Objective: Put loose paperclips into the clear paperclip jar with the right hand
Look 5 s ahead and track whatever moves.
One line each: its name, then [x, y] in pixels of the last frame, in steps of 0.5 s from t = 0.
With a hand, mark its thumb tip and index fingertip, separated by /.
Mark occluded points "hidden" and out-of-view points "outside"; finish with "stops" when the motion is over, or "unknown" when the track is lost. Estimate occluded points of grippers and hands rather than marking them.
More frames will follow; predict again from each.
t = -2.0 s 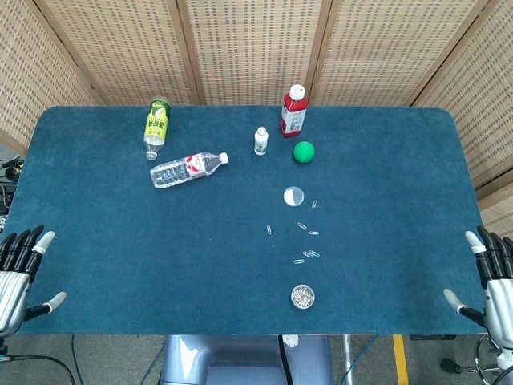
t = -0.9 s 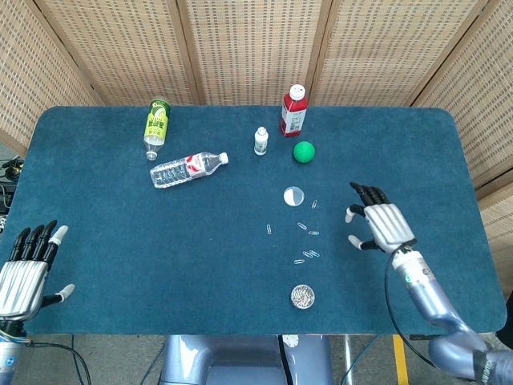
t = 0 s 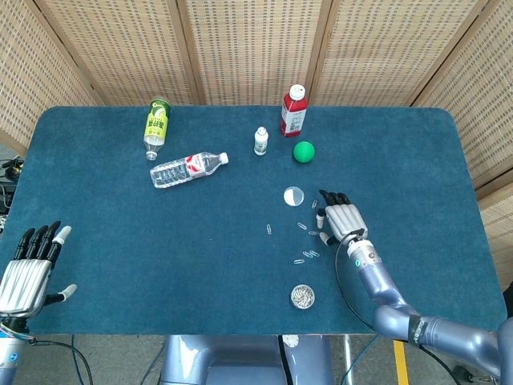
silver paperclip: [313, 233] [313, 233] [313, 233] [313, 233] [313, 233] [310, 233] [307, 240] [303, 280] hidden hidden hidden
right robot hand: [321, 233]/[320, 227] [316, 233]/[315, 225] [314, 235]/[313, 227] [314, 236]/[313, 229] [313, 235]/[312, 232] [310, 234]/[310, 231] [308, 242]/[307, 238] [305, 281]/[303, 279] [299, 295]/[296, 292] [301, 295]/[296, 291] [305, 300]/[299, 294]

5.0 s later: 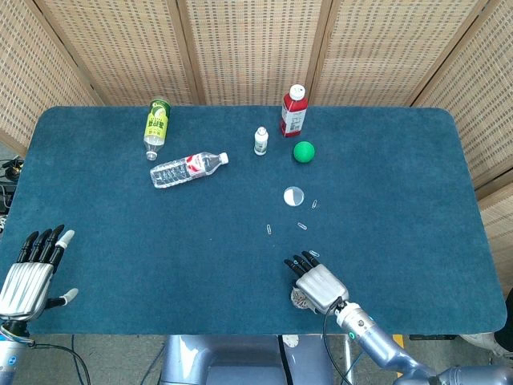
silver paperclip: [302, 226] [302, 226] [302, 226] [302, 226] [302, 226] [302, 226] [302, 226] [302, 226] [302, 227] [303, 222] [313, 233]
right robot hand: [305, 300]/[299, 294] [305, 287]/[301, 281] [310, 262]/[308, 257] [308, 238]/[308, 233] [304, 229]/[304, 223] [300, 228]/[300, 221] [298, 228]/[299, 222] [300, 228]/[301, 224] [301, 228]/[302, 225] [302, 223]/[304, 221] [313, 235]/[313, 232]

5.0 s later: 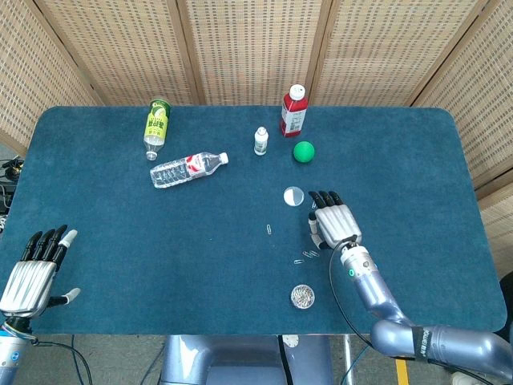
right robot hand: [313, 235]/[313, 232] [312, 284]/[312, 282] [306, 295]/[305, 293] [301, 299]/[299, 296] [300, 299]/[298, 295] [301, 300]/[294, 291] [303, 288]/[289, 270] [300, 257]/[293, 242] [293, 253]/[289, 245] [297, 261]/[294, 255] [300, 265]/[298, 259]

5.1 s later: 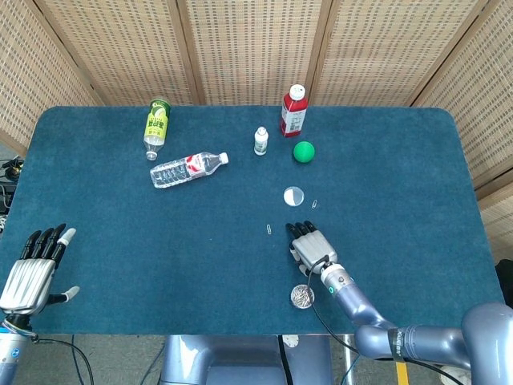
right robot hand: [301, 265]/[298, 260] [300, 262]/[298, 257] [299, 261]/[298, 258] [297, 261]/[296, 259] [298, 273]/[298, 270] [305, 298]/[304, 294] [301, 297]/[299, 294] [301, 299]/[296, 293] [301, 285]/[295, 277] [304, 265]/[301, 257] [309, 253]/[307, 244]

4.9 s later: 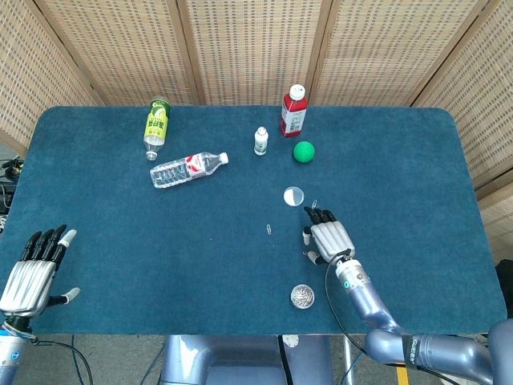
silver paperclip: hidden hidden [313, 253] [313, 251] [322, 244] [325, 244] [325, 244] [322, 243] hidden hidden hidden
right robot hand: [309, 253]/[307, 244] [311, 254]/[308, 246] [313, 255]/[311, 247] [313, 253]/[312, 245] [322, 247]/[321, 239] [324, 245]/[325, 241] [324, 245]/[325, 242] [316, 256]/[316, 253] [307, 283]/[305, 280] [301, 299]/[298, 295] [300, 298]/[296, 294]

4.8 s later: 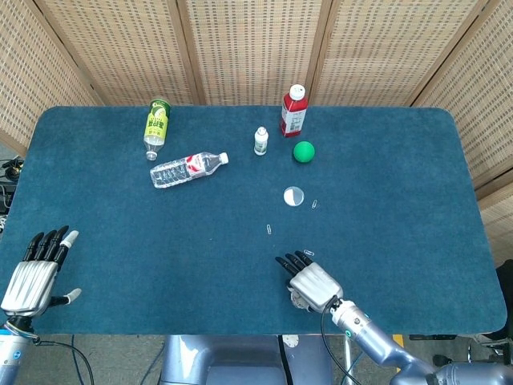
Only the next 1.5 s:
right robot hand: [299, 299]/[296, 295] [301, 296]/[297, 291] [303, 297]/[293, 287] [343, 266]/[328, 214]

